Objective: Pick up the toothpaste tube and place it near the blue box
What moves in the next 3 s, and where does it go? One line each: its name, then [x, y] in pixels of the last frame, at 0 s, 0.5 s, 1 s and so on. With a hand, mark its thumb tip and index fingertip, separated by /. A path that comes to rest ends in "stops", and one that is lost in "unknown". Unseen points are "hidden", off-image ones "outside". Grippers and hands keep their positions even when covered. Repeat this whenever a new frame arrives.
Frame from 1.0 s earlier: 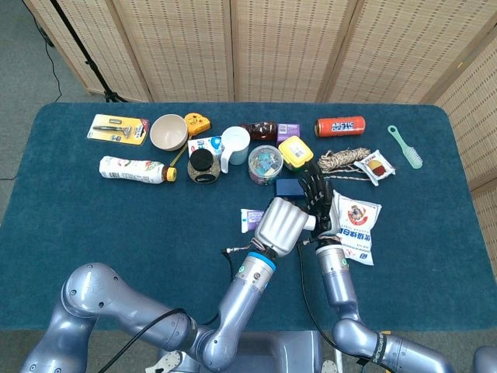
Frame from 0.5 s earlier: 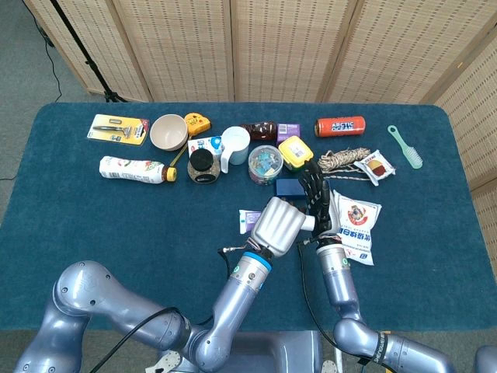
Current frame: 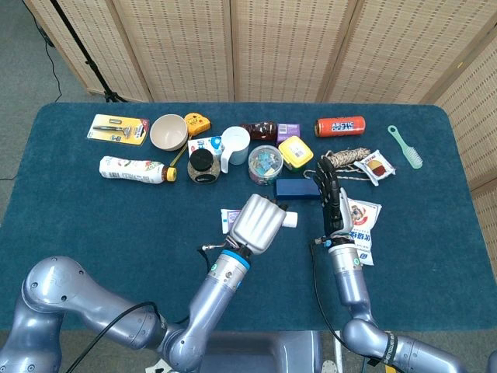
purple and white toothpaste tube: [259, 221] [238, 227] [241, 236] [256, 234] [259, 224] stops
left robot hand: [285, 207]/[277, 214] [264, 214]/[255, 220] [250, 226]/[250, 221] [222, 223]/[234, 203] [167, 208]/[186, 180] [96, 218]/[113, 194] [51, 238]/[68, 219]
right robot hand: [324, 191]/[318, 162] [342, 180]/[339, 157] [358, 177]/[356, 154] [362, 183]/[370, 153] [350, 197]/[380, 154] [370, 223]/[399, 168] [398, 247]/[410, 195]

